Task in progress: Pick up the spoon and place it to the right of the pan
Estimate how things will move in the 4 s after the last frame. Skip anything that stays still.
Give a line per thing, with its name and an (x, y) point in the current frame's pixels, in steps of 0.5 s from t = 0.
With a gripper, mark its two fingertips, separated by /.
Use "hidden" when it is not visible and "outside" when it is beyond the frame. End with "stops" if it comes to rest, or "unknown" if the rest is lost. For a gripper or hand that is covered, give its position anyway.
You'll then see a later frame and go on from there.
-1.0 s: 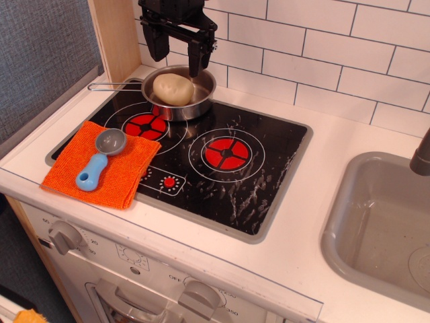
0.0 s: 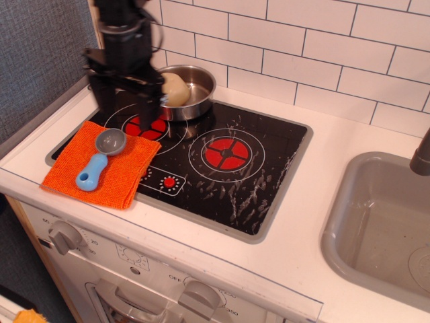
blue-handled gray spoon: (101, 159) (101, 159) (101, 159) (114, 130) (172, 92) (224, 108) (241, 109) (246, 111) (246, 111)
black robot gripper: (107, 116)/(146, 130) (98, 138)/(132, 152) (89, 161)/(118, 174) (104, 137)/(122, 145) (161, 98)/(179, 105) (214, 114)/(231, 122) (228, 114)/(246, 120) (215, 113)/(251, 125) (201, 79)/(242, 92)

